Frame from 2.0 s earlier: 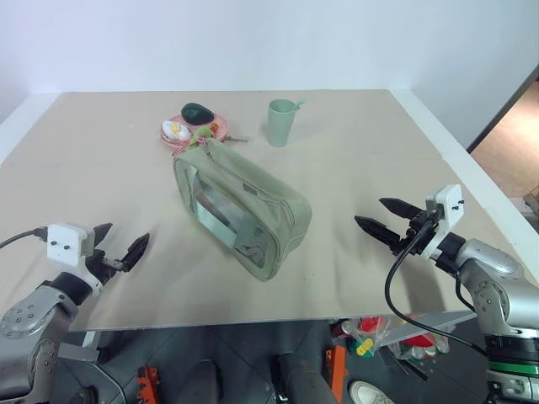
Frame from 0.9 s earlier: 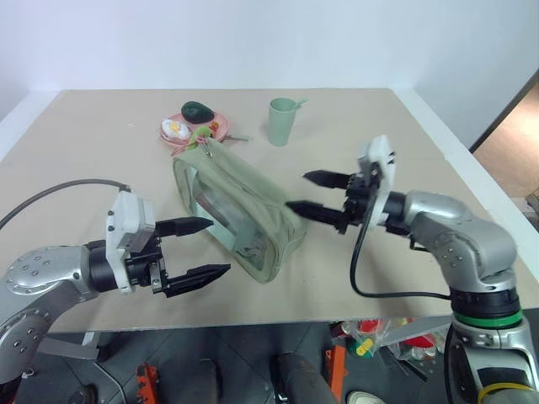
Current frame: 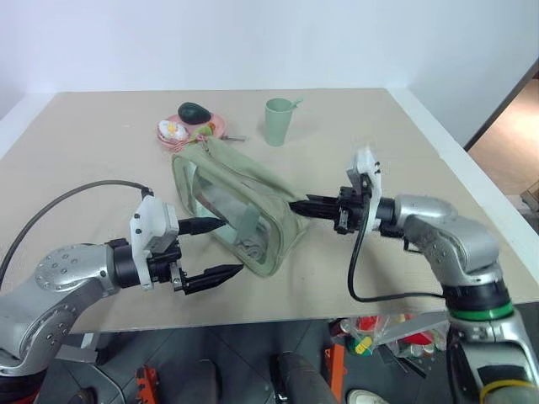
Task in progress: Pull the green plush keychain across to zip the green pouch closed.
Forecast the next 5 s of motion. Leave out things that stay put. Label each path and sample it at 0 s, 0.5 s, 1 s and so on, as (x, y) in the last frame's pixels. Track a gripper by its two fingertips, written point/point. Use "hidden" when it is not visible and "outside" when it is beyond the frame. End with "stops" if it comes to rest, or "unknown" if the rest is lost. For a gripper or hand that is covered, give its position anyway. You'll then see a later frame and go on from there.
green zippered pouch: (239, 206) (244, 184) (245, 186) (245, 187) (247, 188) (250, 189) (256, 192) (260, 194) (261, 194) stops
green plush keychain: (200, 135) (174, 142) (179, 141) (178, 142) (179, 145) (180, 147) (183, 160) (186, 161) (186, 161) (197, 160) (223, 158)
left gripper: (227, 222)/(244, 266) (236, 221)/(254, 262) (231, 209)/(254, 246) (230, 201)/(254, 236) (231, 202)/(255, 238) (232, 204)/(255, 239) (233, 203)/(257, 238) (165, 181)/(194, 198) (159, 172)/(184, 174) (183, 168)/(197, 166) (213, 157)/(223, 157)
right gripper: (303, 196)/(289, 205) (303, 150)/(302, 157) (307, 137)/(297, 164) (314, 153)/(299, 181) (310, 161)/(298, 180) (307, 169)/(297, 178) (316, 172)/(306, 182) (320, 173)/(310, 183) (321, 176)/(312, 186) (323, 178)/(314, 188) (325, 178)/(316, 188)

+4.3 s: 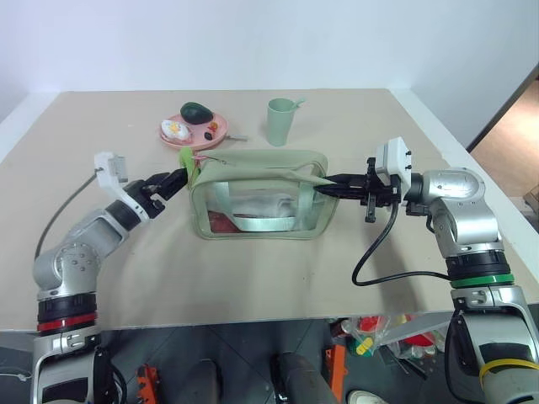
green zippered pouch: (261, 194) (263, 196) (266, 197) (268, 198) (268, 198) (268, 198) (269, 198) (271, 198) (274, 198) (278, 195) (283, 189)
green plush keychain: (187, 161) (213, 159) (238, 157) (257, 158) (250, 157) (247, 155) (247, 152) (249, 151) (250, 151) (253, 143) (306, 121)
left gripper: (171, 173)/(187, 169) (201, 161)/(213, 160) (231, 150)/(238, 152) (252, 141)/(262, 149) (210, 164)/(232, 187) (198, 177)/(219, 199) (204, 183)/(217, 193) (209, 187)/(217, 191) (212, 186)/(220, 190) (215, 182)/(223, 186) (218, 178)/(226, 180)
right gripper: (323, 178)/(313, 188) (324, 178)/(315, 188) (326, 179)/(318, 188) (327, 179)/(319, 189) (328, 178)/(320, 187) (321, 149)/(313, 167) (310, 102)/(302, 134) (286, 99)/(275, 130) (260, 132)/(247, 146) (258, 130)/(250, 138) (313, 106)/(304, 113)

